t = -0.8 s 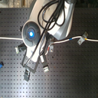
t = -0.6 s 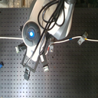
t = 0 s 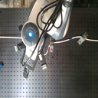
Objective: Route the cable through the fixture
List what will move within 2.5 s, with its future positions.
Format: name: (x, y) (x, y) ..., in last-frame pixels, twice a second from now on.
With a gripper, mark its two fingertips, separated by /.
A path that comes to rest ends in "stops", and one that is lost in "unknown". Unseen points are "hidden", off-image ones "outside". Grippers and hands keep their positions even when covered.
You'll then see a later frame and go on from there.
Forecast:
white cable with colored markers: (49, 47) (49, 47) (48, 47) (47, 47) stops
robot's right gripper: (40, 41)/(41, 40) (38, 39)/(38, 38) (33, 36)/(34, 35) (28, 33)/(28, 32) (26, 35)/(27, 34) (27, 34)/(27, 33)

